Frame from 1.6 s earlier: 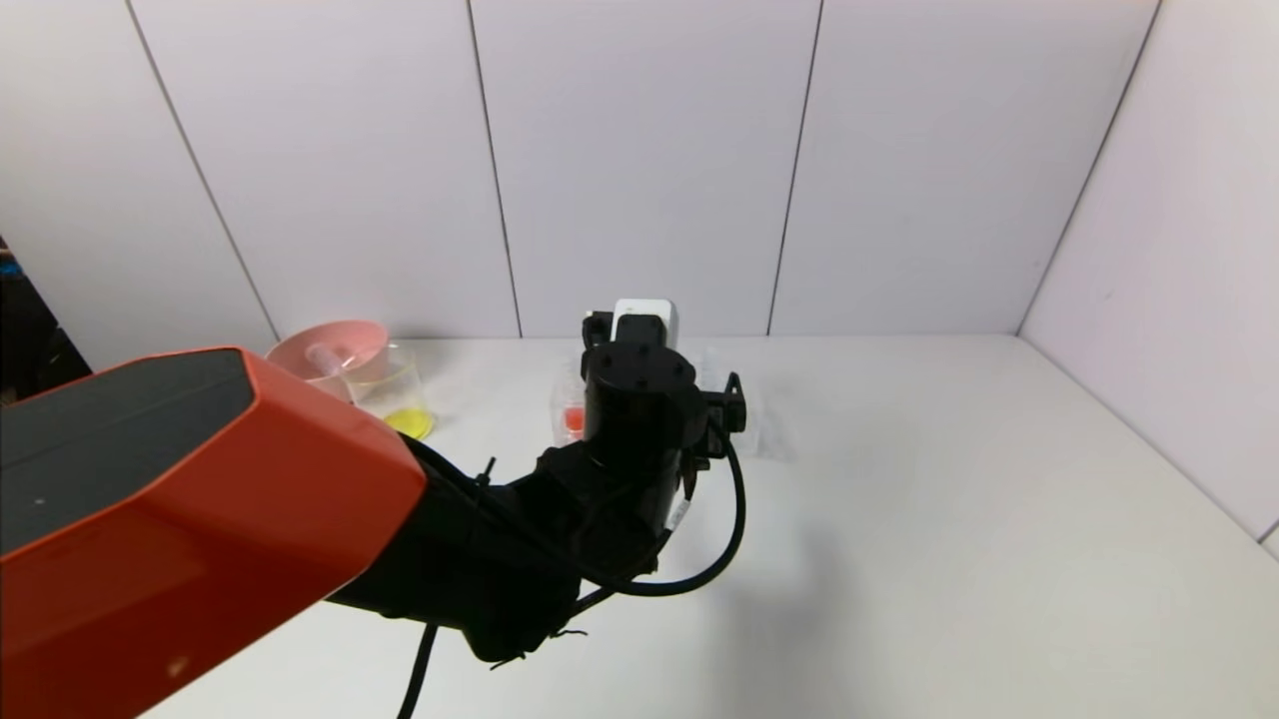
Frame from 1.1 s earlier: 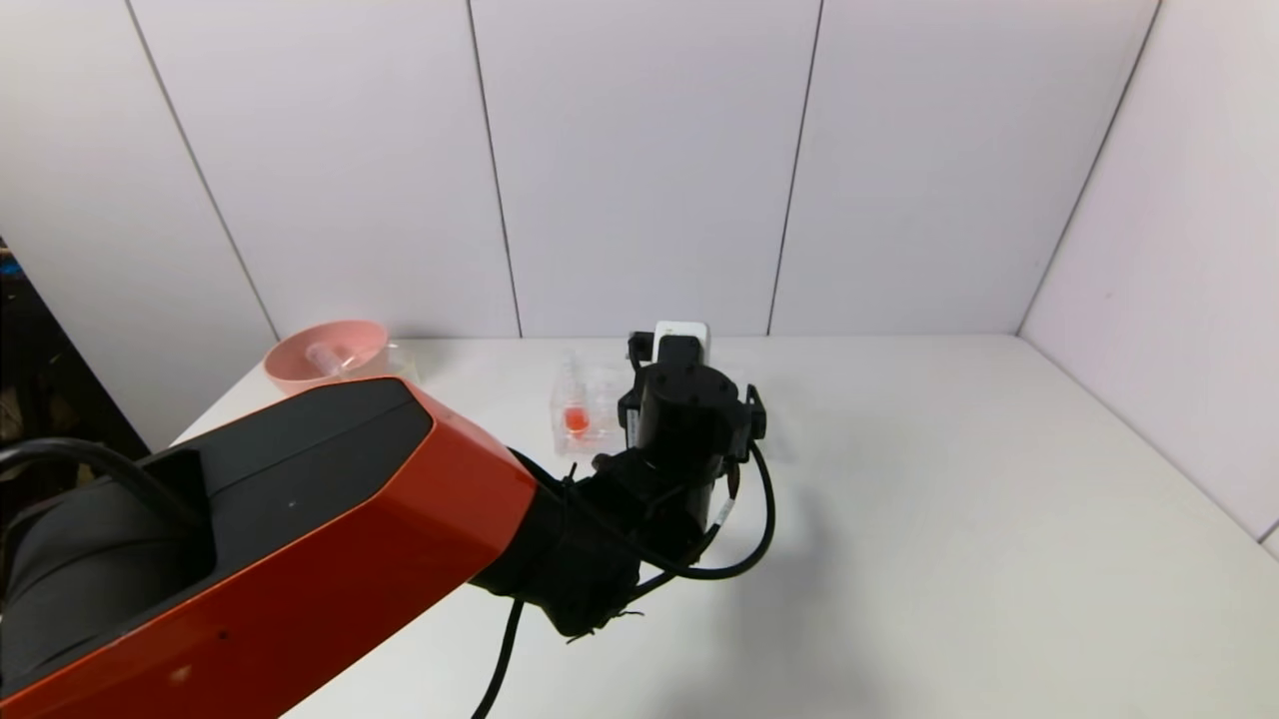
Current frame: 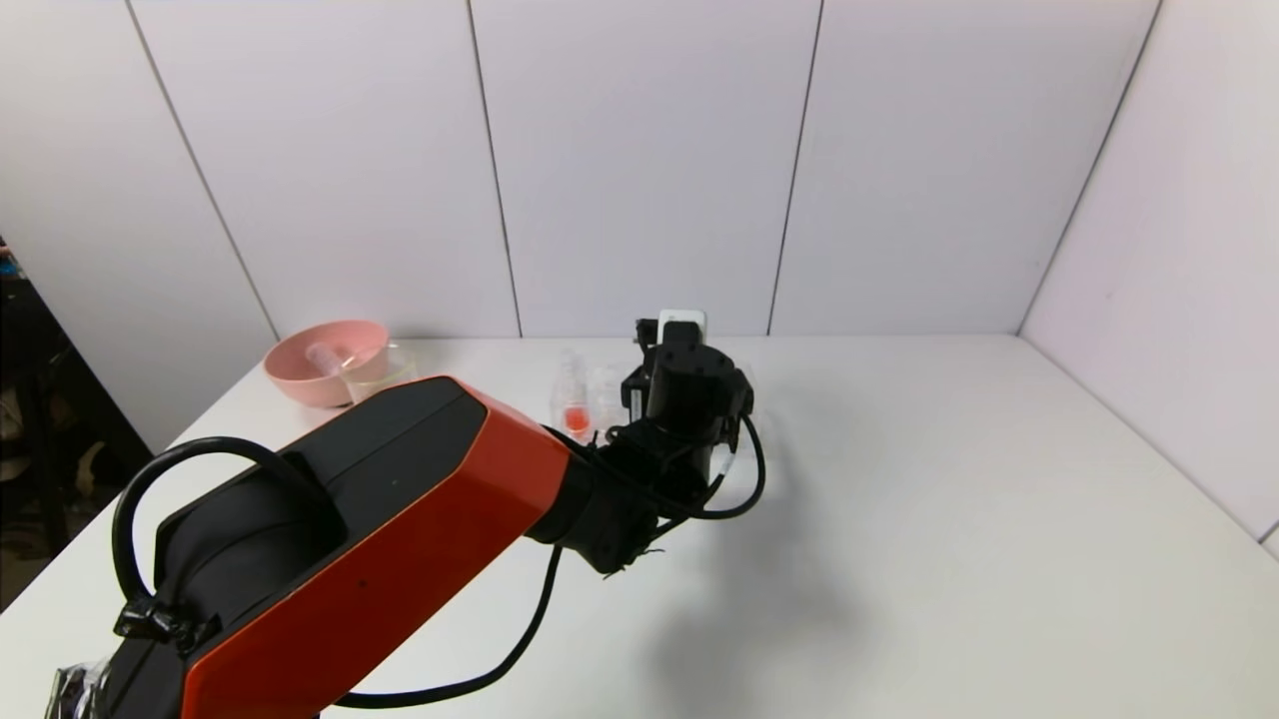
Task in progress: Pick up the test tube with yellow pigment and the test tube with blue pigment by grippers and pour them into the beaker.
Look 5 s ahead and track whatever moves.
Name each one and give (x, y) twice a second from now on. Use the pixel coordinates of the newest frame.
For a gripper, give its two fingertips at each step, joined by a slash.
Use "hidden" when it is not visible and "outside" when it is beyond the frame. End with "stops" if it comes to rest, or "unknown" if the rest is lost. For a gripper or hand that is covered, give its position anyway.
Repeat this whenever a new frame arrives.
test tube with blue pigment: hidden hidden hidden hidden hidden hidden hidden hidden hidden (477, 253) (429, 260)
robot's left gripper: (655, 364)/(742, 366) (662, 365)/(743, 366) (690, 366)/(716, 366) (693, 365)/(712, 365) (692, 358)/(711, 359) (695, 342)/(716, 342) (709, 311)/(730, 311) (701, 279)/(724, 279) (572, 222)/(596, 222) (432, 214)/(457, 213) (375, 216)/(399, 215)

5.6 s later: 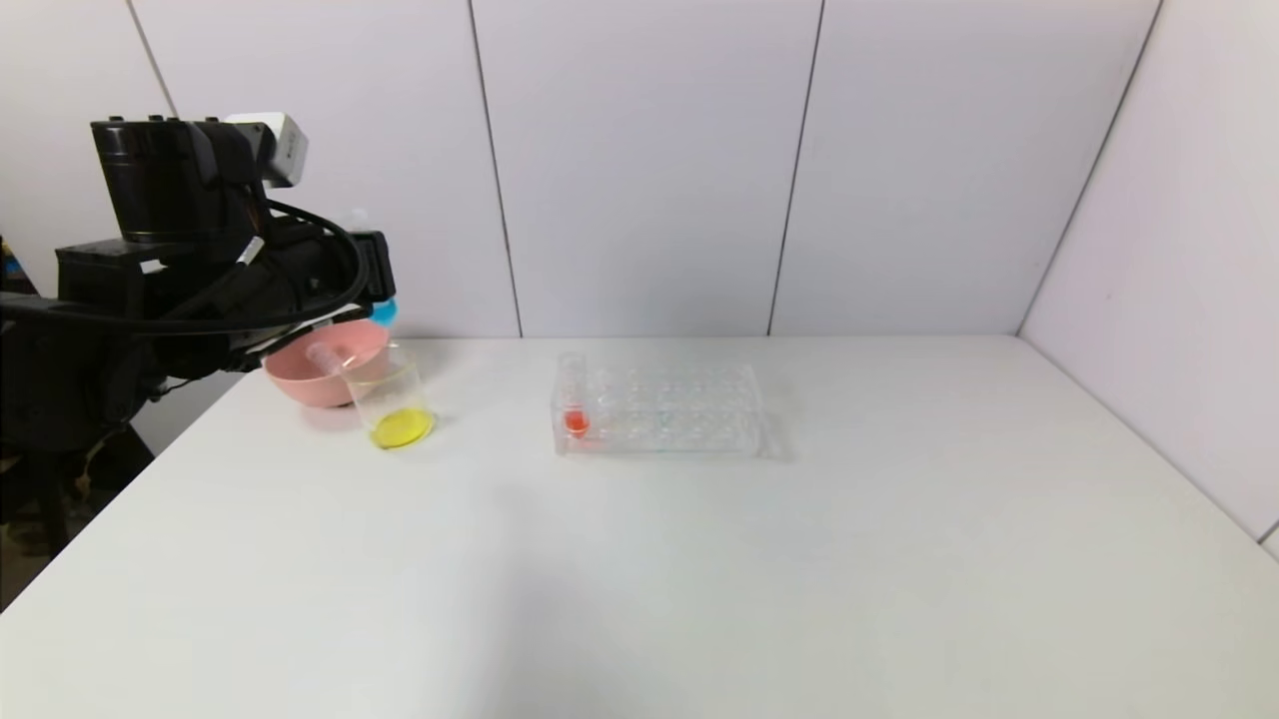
test tube with blue pigment: (372, 268) (325, 272) (290, 279) (278, 289) (266, 298) (250, 309) (255, 322) (264, 328) (272, 332) (280, 334) (291, 336)
robot's left gripper: (346, 235)/(370, 234) (292, 236)/(317, 235) (266, 254)/(288, 256) (278, 250)/(295, 257) (271, 265)/(284, 278) (259, 284)/(265, 301) (263, 301)/(266, 318) (276, 305)/(277, 323) (282, 311)/(283, 330) (290, 311)/(290, 329) (303, 315)/(299, 333)

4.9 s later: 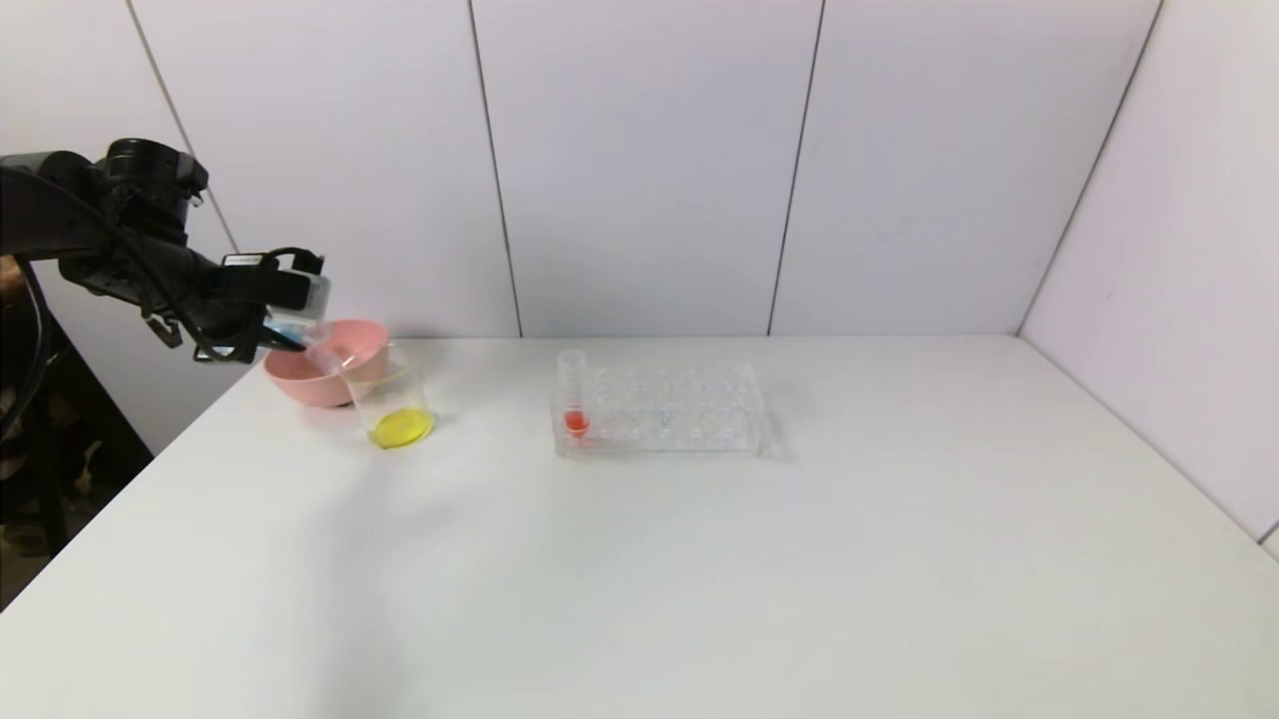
test tube with blue pigment: (290, 336) (299, 339) (303, 342) (302, 345) (299, 348) (302, 351) (298, 355) (301, 355) (307, 359) (318, 362) (329, 364)
robot's left gripper: (299, 314)/(295, 333) (317, 318)/(313, 336) (318, 319)/(314, 338) (311, 325)/(307, 344) (308, 328)/(303, 346) (303, 338)/(298, 356) (301, 340)/(296, 359) (298, 338)/(293, 357) (297, 340)/(292, 358) (299, 341)/(295, 359) (311, 343)/(308, 361)

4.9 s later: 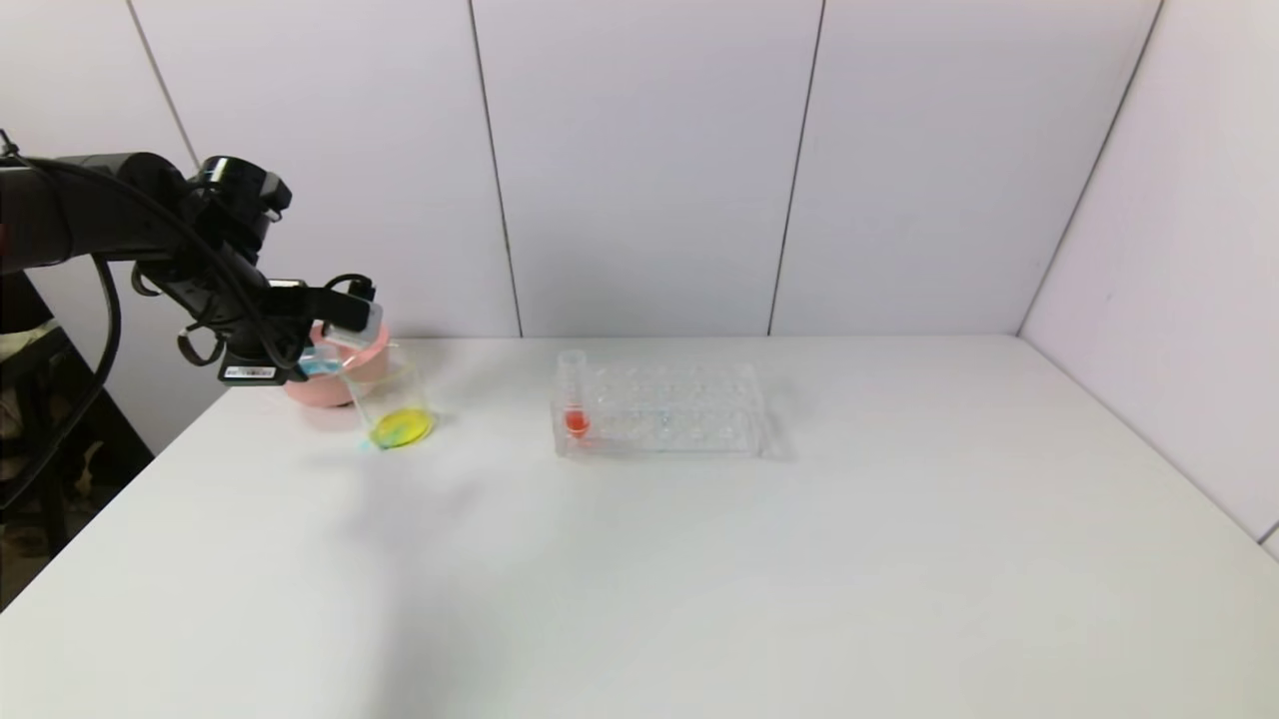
test tube with blue pigment: (326, 364) (336, 365) (336, 362) (331, 356) (329, 354) (328, 352) (330, 350) (328, 348) (306, 320) (307, 284) (309, 276)
robot's left gripper: (305, 344)/(301, 362) (316, 346)/(313, 364) (314, 342)/(311, 360) (315, 331)/(311, 349) (310, 328)/(306, 346) (310, 324)/(306, 342) (308, 321)/(303, 339) (308, 319)/(302, 337) (308, 296)/(312, 314) (303, 256)/(318, 261) (298, 244)/(314, 244)

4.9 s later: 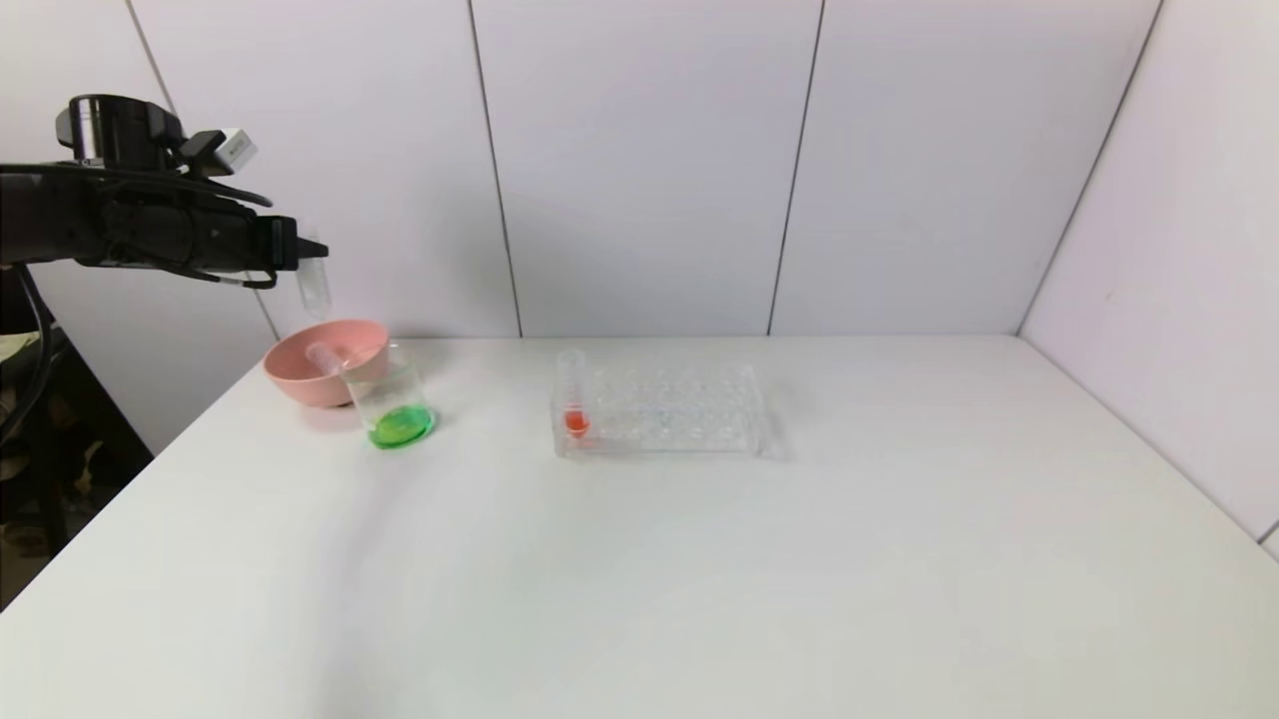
test tube with blue pigment: (312, 272) (302, 288) (318, 335) (330, 367) stops
robot's left gripper: (299, 242)/(315, 242) (296, 259)/(311, 258) (285, 268)/(309, 266) (267, 268)/(332, 263) (259, 253)/(329, 248) (249, 199)/(326, 201) (96, 140)/(205, 150) outside outside outside outside

